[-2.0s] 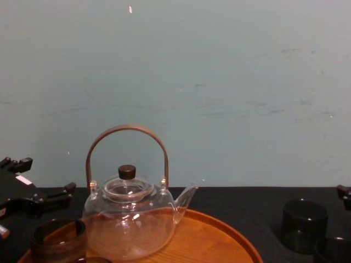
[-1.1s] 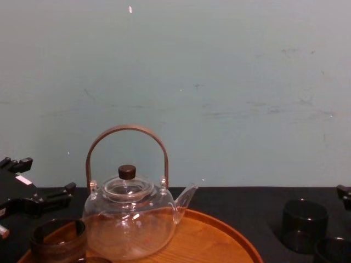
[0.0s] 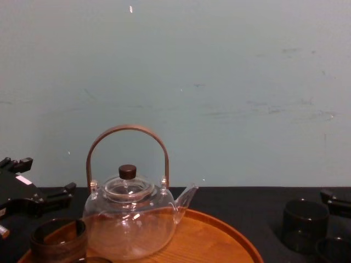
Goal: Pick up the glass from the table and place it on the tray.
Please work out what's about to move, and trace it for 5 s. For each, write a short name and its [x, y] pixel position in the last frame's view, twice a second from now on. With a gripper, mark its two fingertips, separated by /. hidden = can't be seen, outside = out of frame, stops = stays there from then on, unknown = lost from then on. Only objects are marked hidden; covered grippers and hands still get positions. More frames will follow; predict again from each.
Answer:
dark tinted glass: [337, 261] [337, 261] [337, 261] [337, 261] [337, 261] [336, 261] [335, 261] [333, 260] [332, 260] [332, 260] [321, 257]
right gripper: [323, 195]/[350, 175] [332, 204]/[350, 182] [337, 238]/[350, 211] outside outside outside outside outside [315, 262]/[341, 255] [314, 262]/[340, 255] [302, 262]/[329, 251]

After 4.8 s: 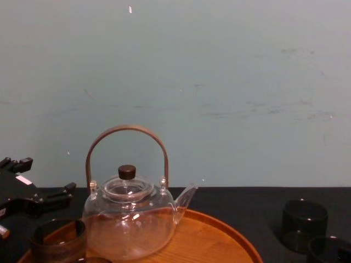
dark tinted glass: [331, 260] [306, 253] [281, 245] [247, 243] [208, 252] [185, 260] [173, 262] [164, 262] hidden hidden hidden
right gripper: [313, 262]/[339, 255] [284, 260]/[312, 243] [255, 257]/[285, 231] [218, 258]/[251, 226] [179, 262]/[213, 236] [159, 262]/[191, 250] [148, 262]/[179, 259] [139, 262]/[171, 262] [136, 262]/[170, 262] [134, 262]/[171, 262] [138, 262]/[176, 250]

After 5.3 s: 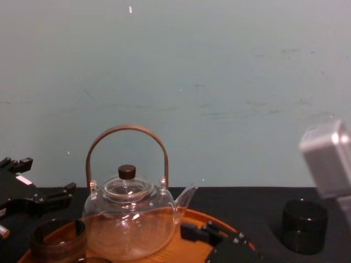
right gripper: [144, 262]/[183, 231] [186, 243]/[223, 202] [261, 232]/[294, 199] [320, 223]/[350, 198] [314, 221]/[346, 199] [308, 219]/[342, 201] [303, 218]/[338, 202] [301, 216]/[335, 201] [291, 219]/[324, 205] [287, 220]/[319, 207] [284, 220]/[315, 208]

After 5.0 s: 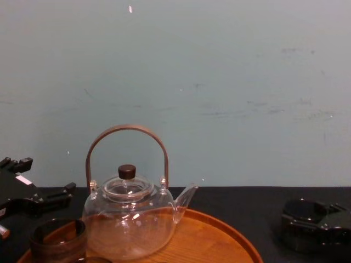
dark tinted glass: [304, 226] [304, 226] [304, 226] [304, 226] [304, 226] [304, 226] [304, 211] [283, 213] [258, 221] [240, 225] [221, 230]
right gripper: [284, 220]/[315, 208] [284, 220]/[315, 208] [284, 220]/[315, 209] [285, 220]/[315, 209] [285, 220]/[315, 209] [285, 220]/[315, 209] [284, 204]/[315, 193] [264, 208]/[293, 193] [239, 217]/[268, 199] [220, 222]/[249, 203] [200, 227]/[229, 208]

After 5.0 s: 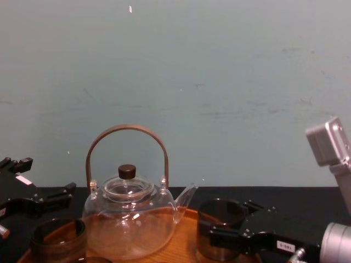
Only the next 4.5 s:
dark tinted glass: [221, 230] [216, 236] [211, 241] stops
right gripper: [200, 227]/[229, 208] [195, 235]/[224, 213] [191, 242]/[220, 219] [191, 246]/[220, 221] [191, 245]/[222, 219] [196, 231]/[227, 204] [208, 216]/[240, 191] [248, 195]/[281, 173] [289, 175]/[323, 155] [324, 177]/[347, 158]

